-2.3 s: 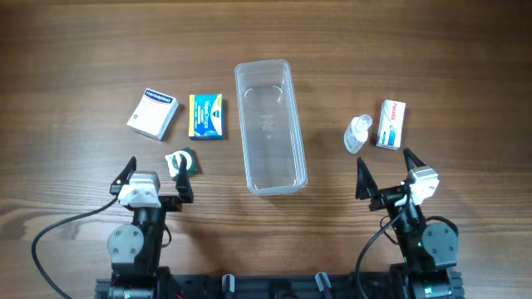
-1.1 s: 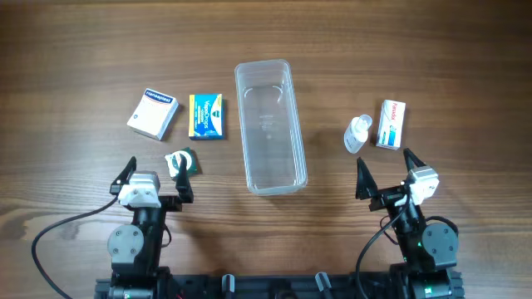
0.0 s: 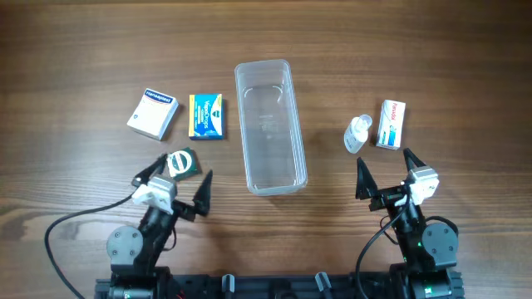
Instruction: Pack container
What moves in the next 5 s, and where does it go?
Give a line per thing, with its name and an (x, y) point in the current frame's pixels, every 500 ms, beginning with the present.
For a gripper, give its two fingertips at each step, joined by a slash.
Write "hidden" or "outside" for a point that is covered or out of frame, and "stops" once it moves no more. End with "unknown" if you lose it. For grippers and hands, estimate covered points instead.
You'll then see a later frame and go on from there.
left gripper: (166, 154)/(211, 170) (183, 156)/(223, 181) (158, 125)/(202, 137) (140, 112)/(178, 117) (135, 106)/(172, 113) (133, 104)/(169, 114) (133, 104)/(167, 114) (135, 106)/(170, 115) (135, 107)/(171, 116) (136, 110)/(172, 116) (139, 113)/(176, 116)

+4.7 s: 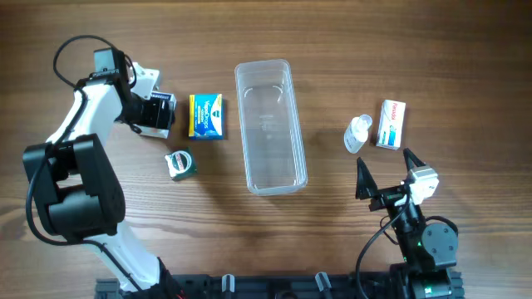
white Hansaplast box: (155, 115) (159, 115) (161, 115) (161, 115) (161, 115) (159, 114) (169, 88) (221, 83) (283, 102) (277, 118) (271, 138)
left gripper: (137, 111)/(173, 115) (141, 114)/(178, 117) (144, 106)/(180, 110) (143, 106)/(177, 111) (143, 111)/(177, 116) (141, 110)/(172, 115) (150, 91)/(185, 89) (201, 89)/(238, 85) (263, 110)/(300, 107) (262, 112)/(298, 110) (258, 112)/(289, 110)

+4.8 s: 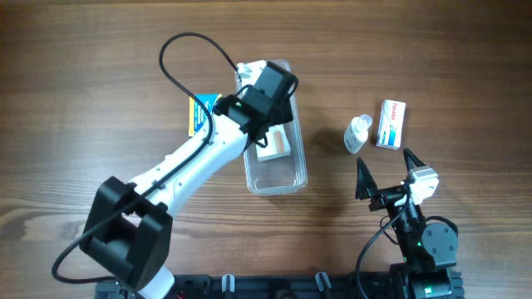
white Hansaplast box: (271, 138) (271, 139) (271, 140) hidden (269, 135) (271, 134) hidden (269, 131) (269, 130) (267, 126) (261, 115)
left gripper: (259, 111)/(292, 110) (257, 112)/(284, 112) (257, 127)/(283, 125) (274, 154)/(303, 154) (280, 162)/(307, 162) (280, 163)/(305, 163) (279, 158)/(302, 156) (279, 157)/(302, 156) (279, 156)/(300, 154) (277, 152)/(298, 150) (270, 142)/(289, 140)

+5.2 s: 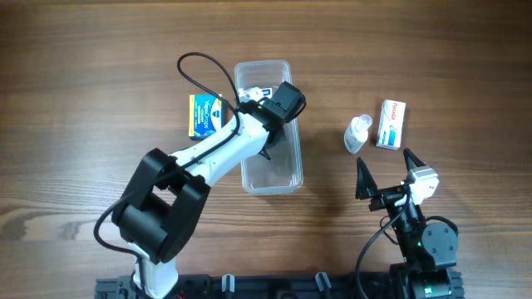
left gripper: (266, 136)/(283, 135) (268, 132)/(286, 130) (268, 130)/(286, 129) (263, 128)/(281, 126) (263, 128)/(281, 126) (257, 118)/(281, 116) (235, 111)/(261, 110) (204, 108)/(231, 101) (198, 107)/(228, 101) (197, 108)/(232, 102) (197, 108)/(235, 103)

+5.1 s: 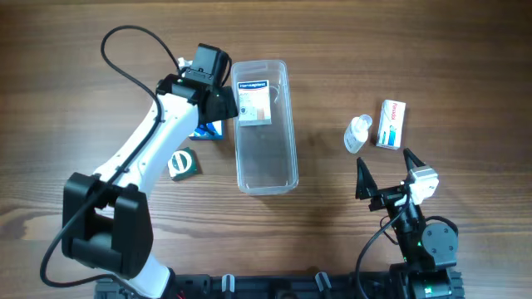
blue and yellow VapoDrops box: (206, 116) (206, 116) (206, 116) (206, 116) (206, 116) (205, 116) (206, 114) (210, 108) (230, 108) (258, 117) (261, 123)
left gripper: (197, 108)/(236, 103) (191, 105)/(230, 102) (192, 107)/(231, 105) (191, 111)/(232, 110) (190, 115)/(231, 114) (188, 115)/(227, 114) (188, 113)/(226, 112) (191, 111)/(231, 106) (210, 113)/(251, 108) (238, 122)/(278, 117) (243, 126)/(283, 122)

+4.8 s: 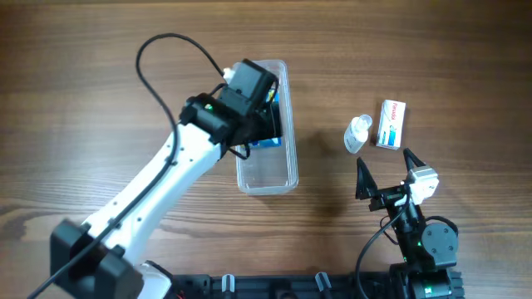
blue and yellow VapoDrops box: (260, 120) (263, 129) (264, 137) (263, 145) stops
left gripper: (241, 124)/(281, 120) (246, 128)/(286, 125) (248, 131)/(290, 128) (249, 132)/(291, 129) (252, 132)/(284, 129) (244, 124)/(274, 120) (209, 138)/(239, 128) (181, 151)/(212, 136) (178, 161)/(210, 146) stops

